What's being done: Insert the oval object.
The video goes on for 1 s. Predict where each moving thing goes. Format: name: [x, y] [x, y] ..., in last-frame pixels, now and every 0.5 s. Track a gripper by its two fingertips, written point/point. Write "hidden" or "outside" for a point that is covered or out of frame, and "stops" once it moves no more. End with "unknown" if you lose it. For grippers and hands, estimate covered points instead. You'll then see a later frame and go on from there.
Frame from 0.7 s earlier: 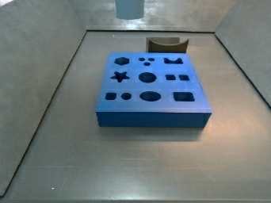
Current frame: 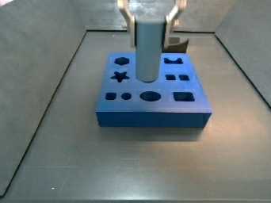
gray-blue oval peg: [149, 50] [148, 64] [149, 75]
robot gripper: [133, 46]/[165, 48] [134, 61]/[163, 62] [135, 72]/[163, 73]

